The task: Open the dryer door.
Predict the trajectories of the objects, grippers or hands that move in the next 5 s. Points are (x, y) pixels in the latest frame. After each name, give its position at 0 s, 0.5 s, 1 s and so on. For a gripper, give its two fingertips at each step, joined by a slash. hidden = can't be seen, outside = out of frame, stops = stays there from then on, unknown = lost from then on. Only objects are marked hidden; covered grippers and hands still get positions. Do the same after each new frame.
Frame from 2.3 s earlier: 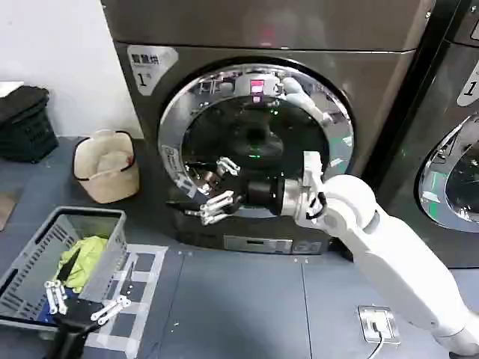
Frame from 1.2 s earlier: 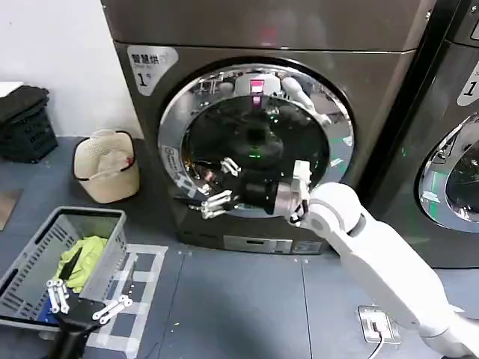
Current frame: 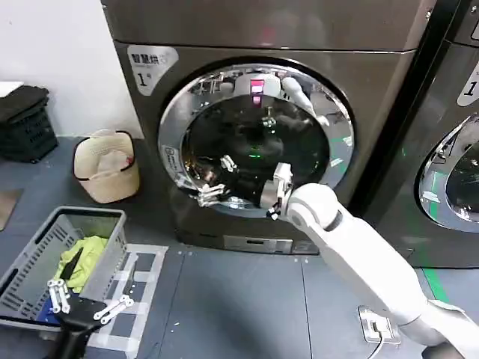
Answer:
robot's right gripper: (174, 182)/(192, 158) (172, 179)/(191, 157) (171, 176)/(190, 155) (169, 177)/(188, 156) (165, 176)/(185, 156) (162, 175)/(182, 156) (163, 174)/(182, 155) (162, 175)/(181, 156) (160, 174)/(179, 156) (157, 174)/(176, 155) (153, 179)/(171, 160)

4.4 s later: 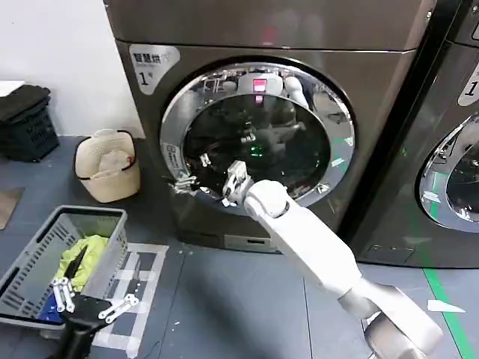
round chrome and glass dryer door: (256, 141) (255, 141) (254, 142) (250, 145) (246, 149) (245, 156) (247, 164) (249, 172) (255, 182) (260, 193) (266, 199)
robot's left gripper: (101, 244)/(145, 257) (102, 244)/(146, 256) (104, 244)/(147, 257) (103, 244)/(146, 257) (74, 231)/(119, 239) (54, 211)/(99, 217) (65, 194)/(107, 201) (82, 179)/(121, 189) (97, 173)/(133, 185) (140, 177)/(171, 196) (181, 192)/(206, 218)
robot's right gripper: (158, 174)/(177, 155) (154, 177)/(173, 158) (146, 185)/(164, 165) (137, 196)/(155, 173) (129, 208)/(146, 181) (132, 226)/(147, 196) (135, 247)/(148, 212) (140, 269)/(150, 227) (160, 298)/(162, 249) (192, 319)/(187, 267) (219, 333)/(210, 279)

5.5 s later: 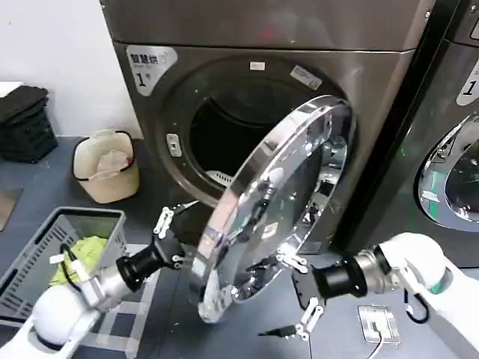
round chrome and glass dryer door: (272, 206) (290, 216) (308, 226) (330, 235) (370, 242) (409, 241) (418, 237) (428, 232) (435, 228) (438, 223) (439, 221)
robot's left gripper: (206, 206)/(227, 238) (232, 218)/(250, 254) (253, 227)/(270, 265) (277, 234)/(293, 275) (313, 244)/(328, 288) (356, 246)/(371, 291) (391, 239)/(406, 284) (414, 234)/(429, 279) (415, 217)/(431, 257) (424, 212)/(442, 251) (438, 219)/(457, 260)
robot's right gripper: (251, 346)/(241, 289) (281, 336)/(274, 283) (335, 333)/(331, 284) (405, 332)/(414, 288) outside outside stops

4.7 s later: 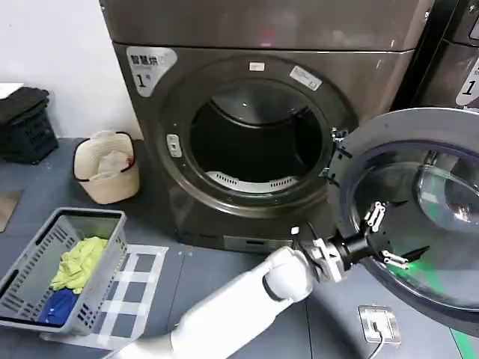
robot's left gripper: (429, 215)/(448, 254) (441, 222)/(460, 264) (420, 230)/(441, 274) (358, 228)/(383, 273) (269, 217)/(294, 253) (187, 207)/(217, 221) (149, 224)/(180, 231) (113, 229)/(144, 230) (95, 236)/(127, 232) (72, 234)/(104, 227) (32, 232)/(65, 220)

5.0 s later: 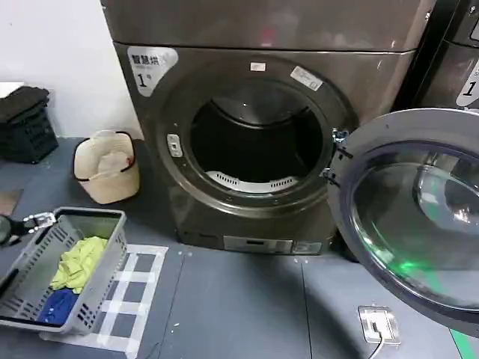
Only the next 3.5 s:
robot's left gripper: (32, 232)/(65, 220) (5, 254)/(38, 237) outside/(33, 255) (23, 295)/(56, 276) (18, 285)/(50, 265) stops

